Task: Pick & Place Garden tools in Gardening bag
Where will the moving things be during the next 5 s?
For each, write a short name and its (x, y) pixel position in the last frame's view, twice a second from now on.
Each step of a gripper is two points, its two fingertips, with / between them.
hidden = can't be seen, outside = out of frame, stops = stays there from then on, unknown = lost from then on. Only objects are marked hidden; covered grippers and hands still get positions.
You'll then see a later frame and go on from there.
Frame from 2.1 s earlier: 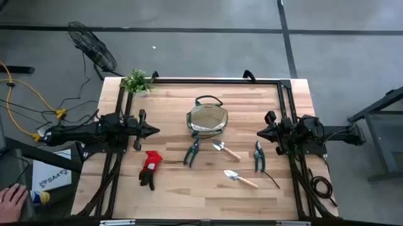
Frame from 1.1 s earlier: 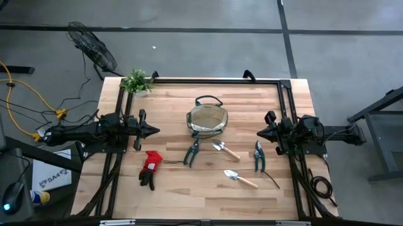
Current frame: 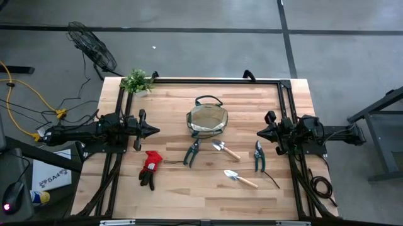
robot's right gripper: (257, 134)/(257, 134) (257, 134)/(257, 134) (257, 134)/(257, 134) (257, 134)/(257, 134) (260, 132)/(260, 132) (261, 131)/(261, 131) (255, 120)/(255, 120) (255, 114)/(255, 114) (255, 117)/(255, 117) (257, 136)/(257, 136) (261, 144)/(261, 144)

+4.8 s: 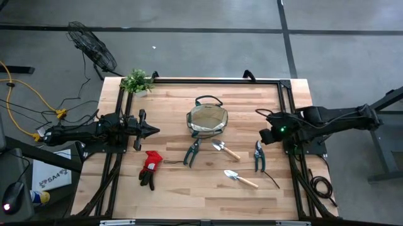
robot's right gripper: (261, 142)/(261, 142) (261, 144)/(261, 144) (262, 145)/(262, 145) (260, 146)/(260, 146) (264, 154)/(264, 154) (268, 162)/(270, 161) (262, 161)/(270, 160) (261, 163)/(269, 162) (261, 164)/(268, 163) stops

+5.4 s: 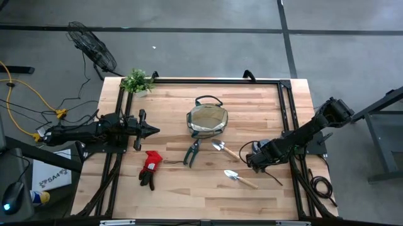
green-handled pruning shears: (258, 156) (258, 156) (258, 155) (257, 153) (255, 149) (246, 134) (235, 117) (224, 107) (220, 106) (219, 104) (212, 109)
robot's right gripper: (263, 163)/(265, 162) (263, 161)/(264, 161) (263, 160)/(265, 160) (263, 159)/(264, 159) (262, 153)/(263, 152) (257, 137)/(258, 136) (245, 114)/(246, 113) (230, 105)/(231, 104) (228, 101)/(229, 99) (223, 95)/(222, 94) (215, 102)/(214, 101)

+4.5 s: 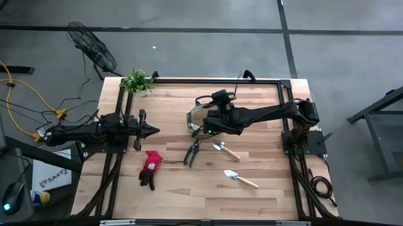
green-handled pruning shears: (219, 104) (212, 109) (211, 111) (210, 114) (210, 116) (209, 118) (208, 119) hidden hidden hidden (208, 123)
robot's right gripper: (223, 95)/(222, 94) (215, 102)/(214, 101) (214, 105)/(214, 104) (213, 109)/(213, 108) (212, 113)/(211, 111) (210, 114)/(209, 112) (209, 116)/(208, 114) (207, 120)/(207, 118) (206, 123)/(206, 119) (207, 121)/(206, 114) (214, 123)/(214, 116)

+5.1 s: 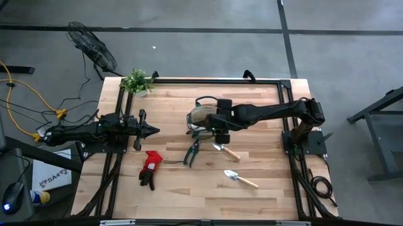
robot's right gripper: (216, 124)/(217, 117) (228, 129)/(230, 122) (237, 142)/(240, 136) (238, 152)/(241, 146) (232, 158)/(236, 153) (231, 158)/(235, 153) (232, 158)/(236, 153) (233, 159)/(237, 154) stops

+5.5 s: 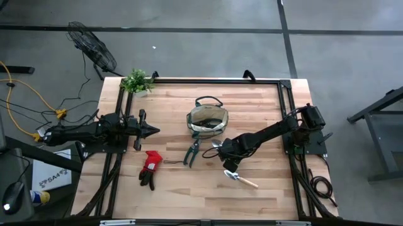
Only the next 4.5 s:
wooden-handled trowel: (226, 149) (226, 150) (226, 150) (227, 150) (229, 151) (230, 148) (225, 136) (221, 123) (215, 112) (208, 113)
robot's right gripper: (236, 158)/(237, 155) (235, 158)/(237, 155) (236, 157)/(237, 155) (236, 158)/(237, 156) (239, 157)/(240, 155) (242, 154)/(242, 152) (239, 140)/(239, 138) (236, 123)/(236, 121) (231, 108)/(230, 106) (223, 110)/(222, 107)

